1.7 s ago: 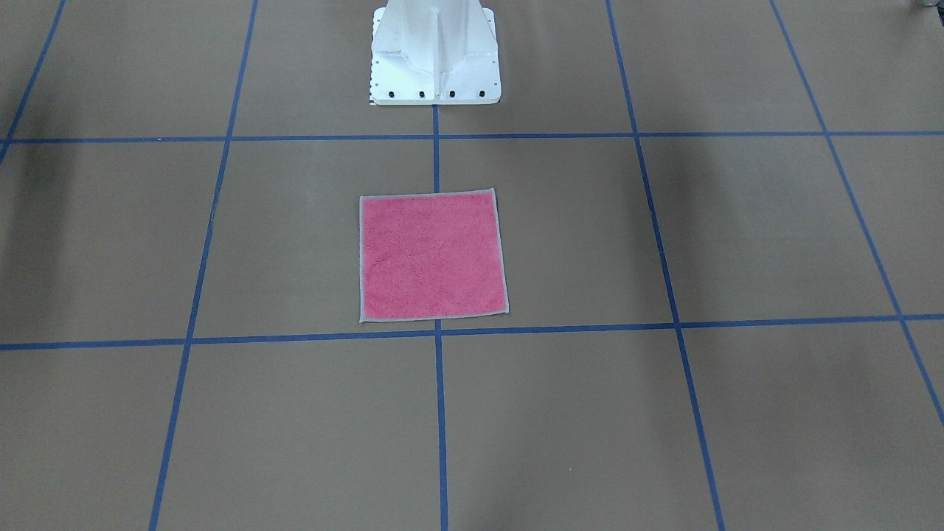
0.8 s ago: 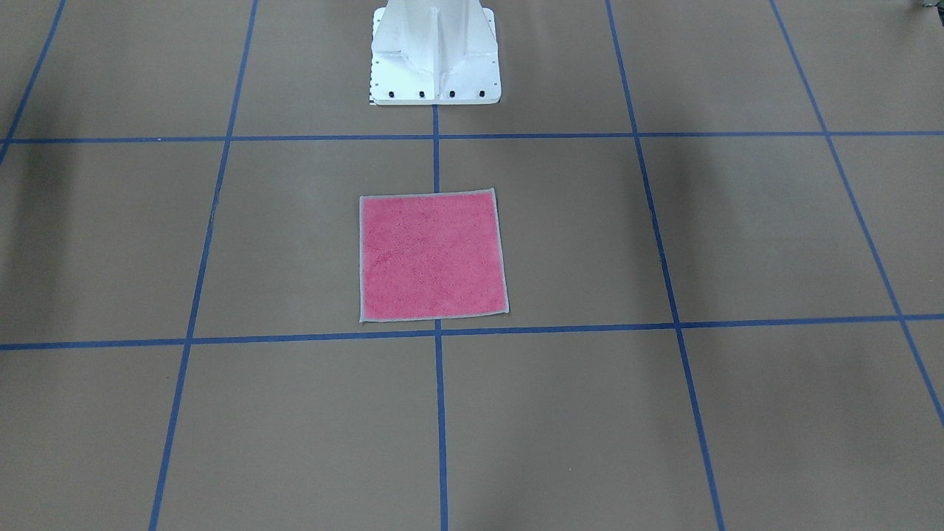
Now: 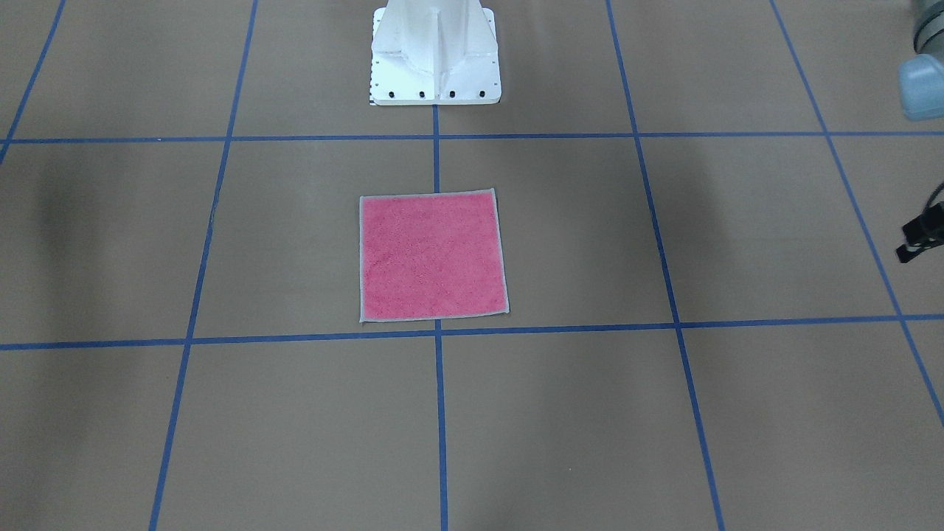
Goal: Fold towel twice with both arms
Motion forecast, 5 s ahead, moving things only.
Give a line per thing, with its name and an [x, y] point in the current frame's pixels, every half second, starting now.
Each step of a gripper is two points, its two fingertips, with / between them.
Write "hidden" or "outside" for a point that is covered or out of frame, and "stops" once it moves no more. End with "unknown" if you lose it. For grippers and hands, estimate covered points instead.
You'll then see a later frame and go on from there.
robot's left gripper: outside/[906, 256] [746, 262]/[694, 260] [582, 228]/[538, 233] [513, 194]/[472, 200] [501, 185]/[461, 193] [497, 185]/[461, 192] [489, 189]/[467, 193] [477, 189]/[466, 190] [472, 190]/[470, 190] [491, 193]/[467, 197] [504, 191]/[465, 198]
robot's right gripper: outside [43, 273]/outside [145, 270]/[84, 281] [171, 265]/[113, 273] [181, 263]/[124, 270] stops

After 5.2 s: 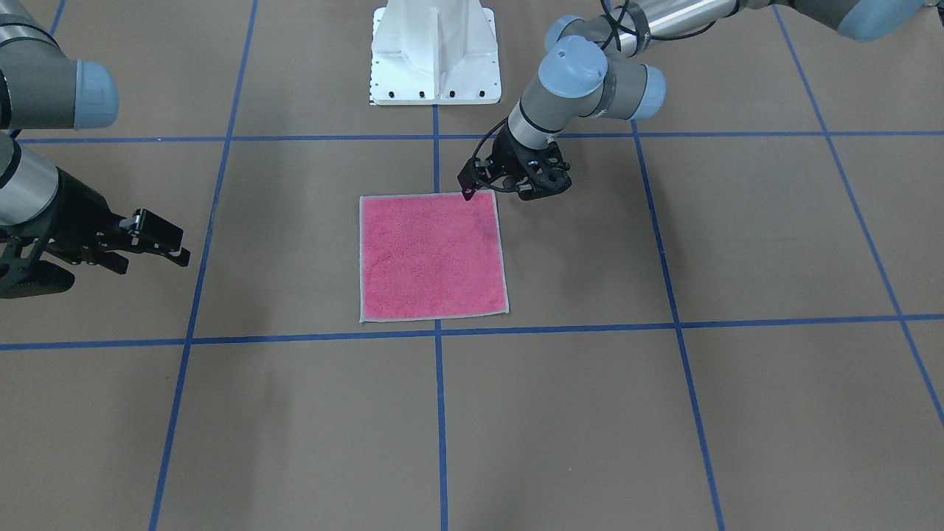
robot's left gripper: [502, 190]/[465, 198] [499, 190]/[464, 197] [497, 192]/[464, 199] [492, 194]/[466, 199] [479, 195]/[474, 196] [475, 195]/[475, 195] [475, 204]/[474, 204] [485, 220]/[484, 220] stops
robot's right gripper: [187, 262]/[130, 269] [187, 262]/[130, 269] [187, 262]/[130, 269] [187, 262]/[130, 269] [187, 262]/[130, 269] [190, 260]/[134, 267] [251, 242]/[198, 245] [298, 233]/[248, 234] [343, 219]/[296, 214] [393, 199]/[350, 188] [396, 204]/[358, 185]

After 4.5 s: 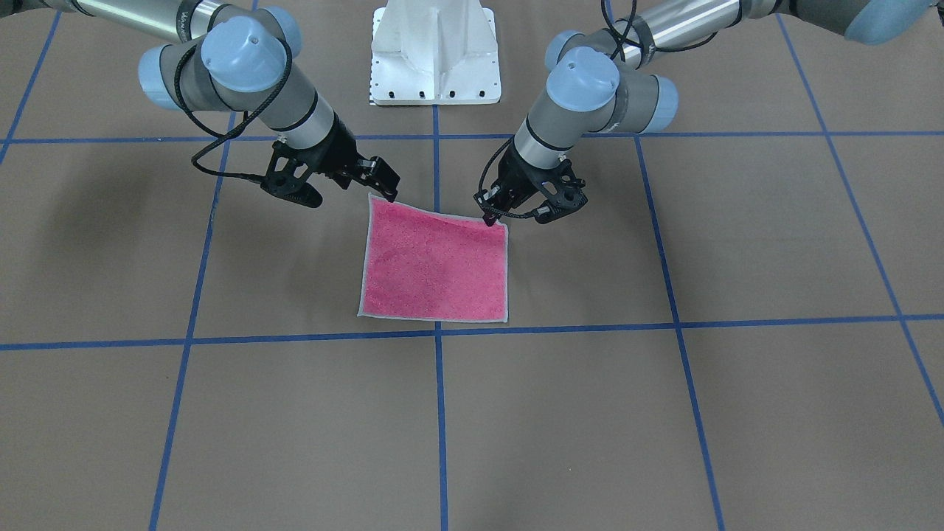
robot's left gripper: [487, 224]/[487, 224] [488, 224]/[488, 224] [489, 224]/[488, 224] [489, 223]/[489, 223] [491, 223]/[490, 223] [491, 223]/[490, 223] [489, 224]/[489, 224] [493, 230]/[493, 230] [496, 238]/[496, 238] [495, 250]/[495, 250] [490, 269]/[490, 269]
robot's right gripper: [393, 199]/[351, 187] [395, 204]/[358, 185] [396, 206]/[364, 182] [394, 210]/[363, 186] [393, 213]/[372, 192] [384, 208]/[383, 207] [386, 207]/[386, 206] [375, 224]/[375, 224] [376, 256]/[376, 255] [374, 273]/[374, 273] [371, 280]/[371, 280]

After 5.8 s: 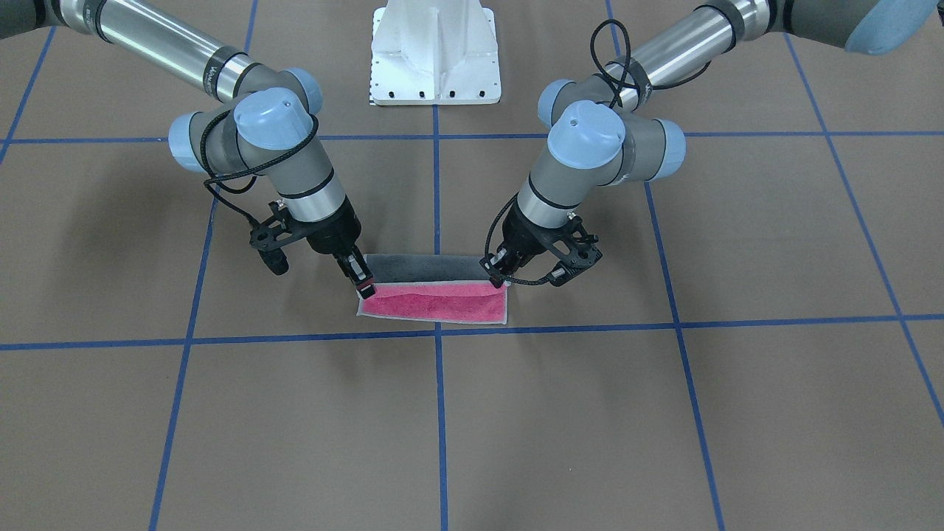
robot's left gripper: [495, 285]/[495, 285] [495, 287]/[492, 288] [502, 277]/[474, 293] [512, 280]/[474, 301] [545, 287]/[503, 308] [564, 292]/[521, 311] stops
robot's right gripper: [370, 296]/[370, 296] [369, 299]/[369, 298] [378, 310]/[362, 286] [377, 305]/[354, 275] [362, 283]/[330, 256] [372, 259]/[331, 239] [383, 255]/[341, 238] [394, 260]/[351, 249] [394, 265]/[352, 257] [388, 276]/[347, 267] [387, 278]/[351, 269]

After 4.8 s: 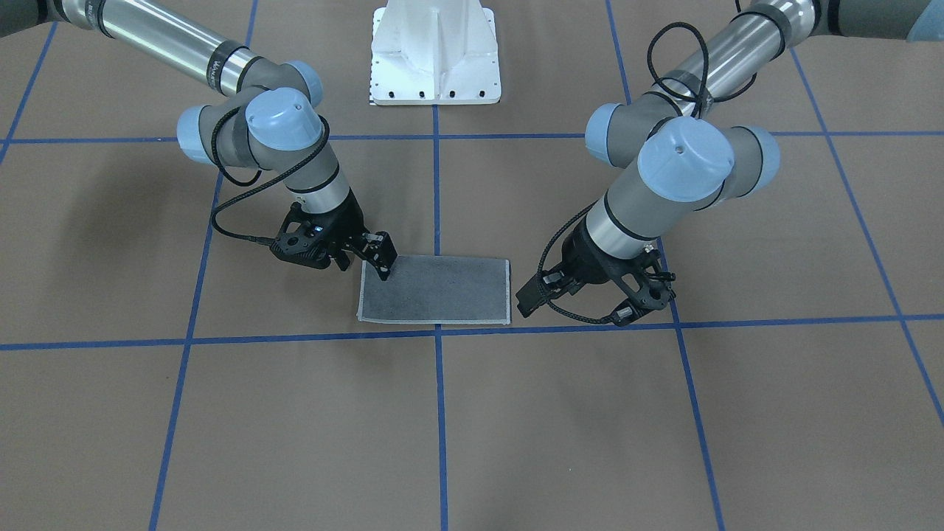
pink and grey towel: [435, 289] [435, 289] [435, 289] [436, 284] [443, 272] [462, 248] [474, 237] [480, 235] stops
robot's left gripper: [567, 292]/[523, 312] [567, 292]/[524, 311] [567, 292]/[524, 311] [567, 291]/[524, 310] [567, 290]/[524, 310] [568, 291]/[525, 310] [574, 291]/[531, 311] [575, 292]/[532, 312] [577, 292]/[534, 312] [601, 268]/[560, 287] [597, 236]/[559, 253]
robot's right gripper: [386, 278]/[349, 269] [387, 277]/[355, 269] [385, 275]/[364, 270] [381, 266]/[380, 266] [396, 239]/[395, 238] [444, 193]/[443, 193] [498, 186]/[497, 186] [510, 186]/[508, 186] [528, 184]/[493, 183] [474, 210]/[429, 206] [400, 252]/[354, 247]

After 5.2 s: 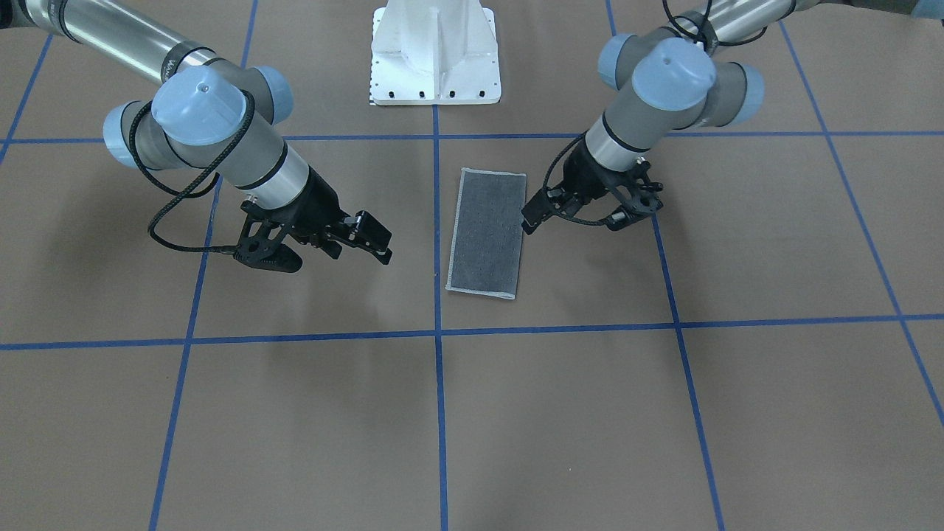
pink and grey towel: [487, 233] [487, 233] [487, 233] [487, 233] [487, 233] [487, 233] [487, 233] [487, 233] [487, 239] [487, 248] [487, 255]
robot's left gripper: [568, 218]/[530, 233] [536, 188]/[498, 198] [530, 179]/[493, 187] [528, 181]/[495, 188] [533, 182]/[501, 189] [528, 183]/[504, 188] [524, 182]/[503, 187] [517, 181]/[504, 184] [501, 174]/[500, 174] [487, 185]/[486, 185] [482, 229]/[481, 229]

